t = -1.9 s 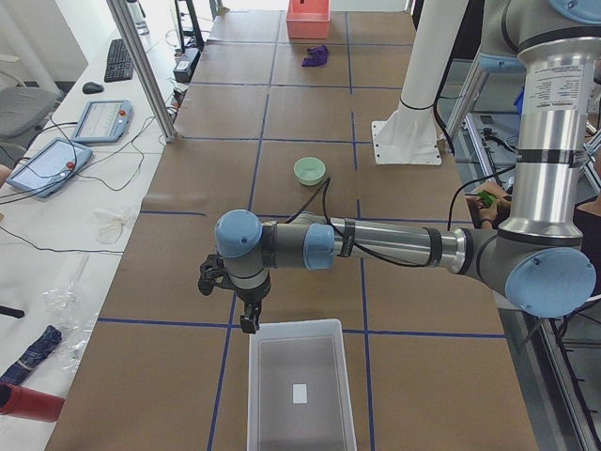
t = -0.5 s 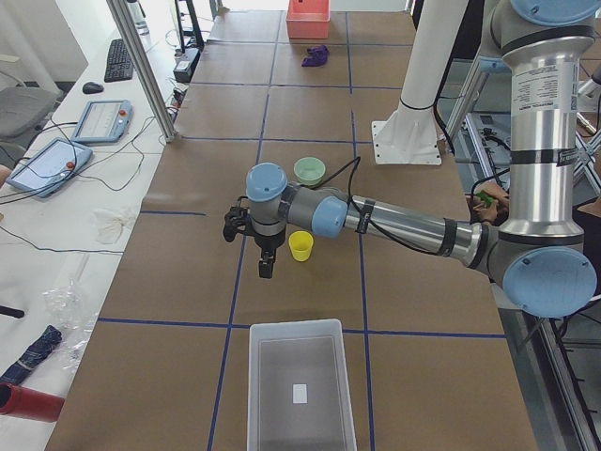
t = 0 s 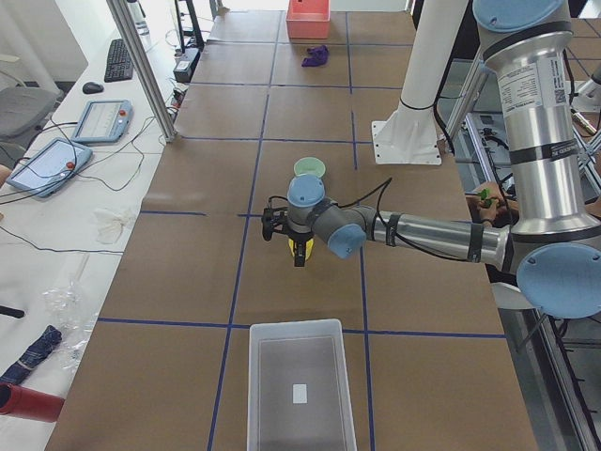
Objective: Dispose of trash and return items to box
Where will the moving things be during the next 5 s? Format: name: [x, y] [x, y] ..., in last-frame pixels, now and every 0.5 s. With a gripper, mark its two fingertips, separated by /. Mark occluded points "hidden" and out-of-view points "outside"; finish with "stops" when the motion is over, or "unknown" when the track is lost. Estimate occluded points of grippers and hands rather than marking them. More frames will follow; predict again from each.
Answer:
yellow cup: [300, 245] [300, 245] [300, 245] [299, 243] [292, 234] [280, 230] [262, 234] [244, 237] [235, 260] [230, 293] [234, 332]
robot's left gripper: [298, 262]/[299, 236] [304, 268]/[303, 243] [305, 268]/[305, 245] [304, 256]/[304, 253] [300, 241]/[300, 240] [274, 239]/[274, 238] [248, 237]/[248, 236] [238, 244]/[239, 243] [227, 269]/[228, 268] [220, 314]/[221, 313] [219, 352]/[220, 350]
robot's right gripper: [301, 4]/outside [300, 3]/outside [300, 4]/outside [300, 5]/outside [299, 12]/[300, 7] [301, 30]/[302, 24] [305, 47]/[307, 40] [315, 57]/[315, 49] [319, 60]/[319, 54] [318, 57]/[318, 57] [312, 42]/[312, 42]

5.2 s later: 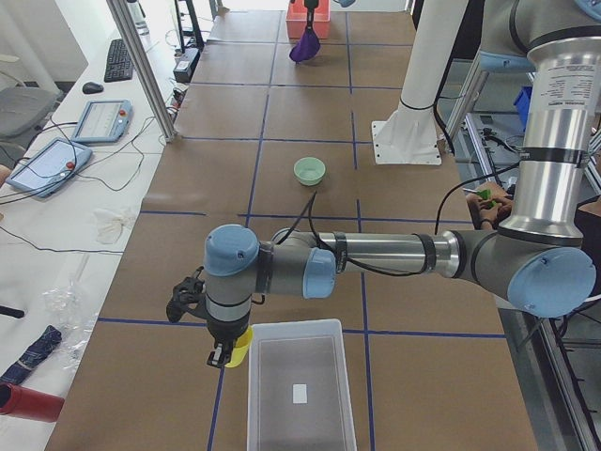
yellow cup: [237, 346] [260, 352] [283, 357] [294, 359] stops
purple cloth: [305, 46] hidden hidden hidden [297, 4] [301, 7] [307, 12] [312, 16] stops
robot's left gripper: [231, 362]/[231, 361] [266, 382]/[267, 380] [286, 379]/[286, 378] [291, 366]/[291, 364] [285, 365]/[290, 353] [259, 346]/[273, 316] [229, 299]/[244, 269] [215, 244]/[227, 217] [241, 210]/[248, 185] [260, 199]/[264, 175] [286, 190]/[286, 168]
robot's right gripper: [308, 31]/[308, 30] outside outside outside outside outside outside outside outside [299, 5]/outside [297, 7]/[299, 1]

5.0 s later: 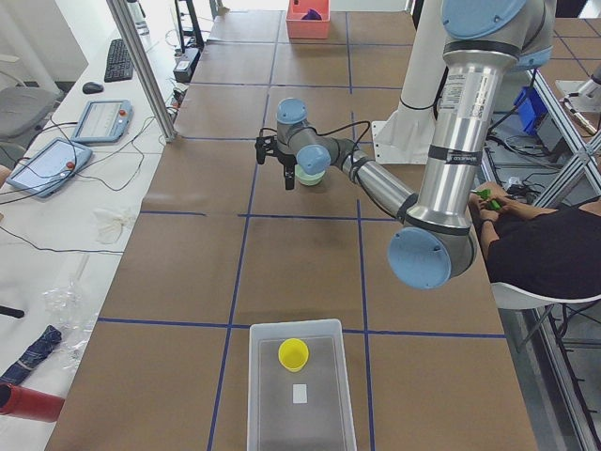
light green bowl: [309, 170] [309, 170] [309, 170] [310, 169] [299, 168] [280, 182] [255, 222] [264, 299] [274, 376] [278, 400] [282, 414]
robot's left gripper: [288, 189]/[288, 168] [309, 184]/[306, 165] [315, 191]/[312, 174] [314, 186]/[313, 182] [304, 179]/[304, 178] [275, 195]/[275, 195] [249, 235]/[250, 234] [223, 312]/[224, 311] [254, 399]/[255, 398] [276, 425]/[281, 414] [259, 420]/[275, 386]

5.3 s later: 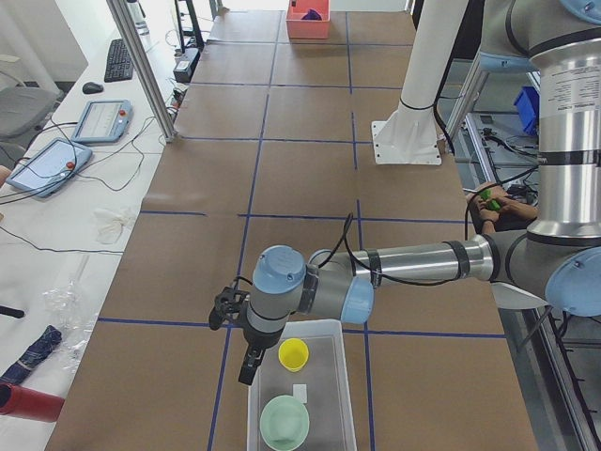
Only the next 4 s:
robot's left gripper: [247, 381]/[262, 346] [254, 349]/[261, 313] [258, 340]/[264, 304] [258, 330]/[266, 296] stops

